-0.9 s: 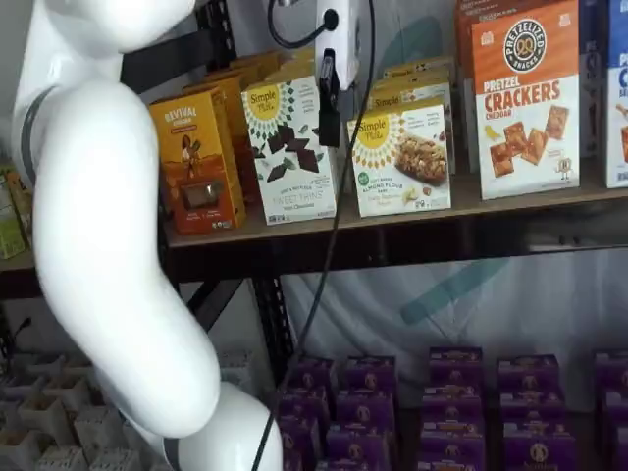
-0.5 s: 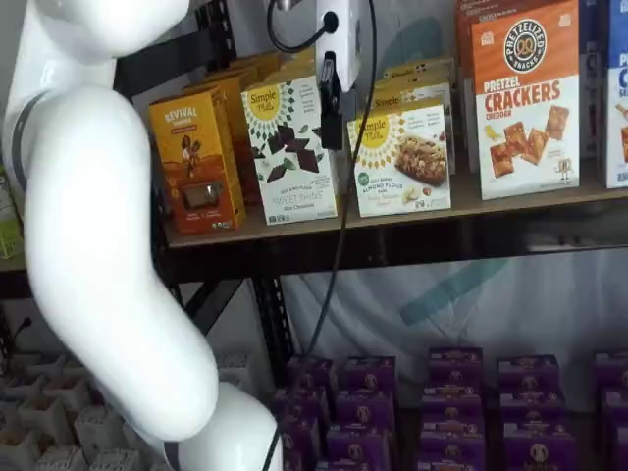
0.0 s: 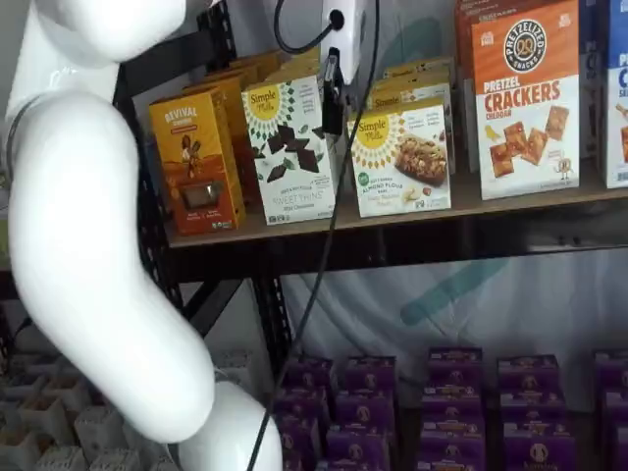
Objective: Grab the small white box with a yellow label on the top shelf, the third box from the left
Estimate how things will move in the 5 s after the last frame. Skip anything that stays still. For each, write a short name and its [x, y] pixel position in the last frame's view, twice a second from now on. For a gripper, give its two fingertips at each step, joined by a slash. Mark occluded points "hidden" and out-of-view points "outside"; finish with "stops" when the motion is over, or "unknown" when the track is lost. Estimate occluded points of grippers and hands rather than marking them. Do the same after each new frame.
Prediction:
small white box with yellow label: [400, 158] [400, 158] [400, 158] [400, 158] [400, 158] [400, 158] [400, 158] [401, 158] [401, 159] [395, 160] [386, 160]
gripper: [334, 130]/[348, 94] [357, 137]/[367, 101] [367, 146]/[376, 116] [372, 146]/[380, 120] [372, 149]/[380, 124] [374, 149]/[380, 130] [375, 149]/[380, 133] [376, 148]/[380, 136] [377, 148]/[381, 136] [379, 148]/[382, 138] [367, 144]/[370, 134]

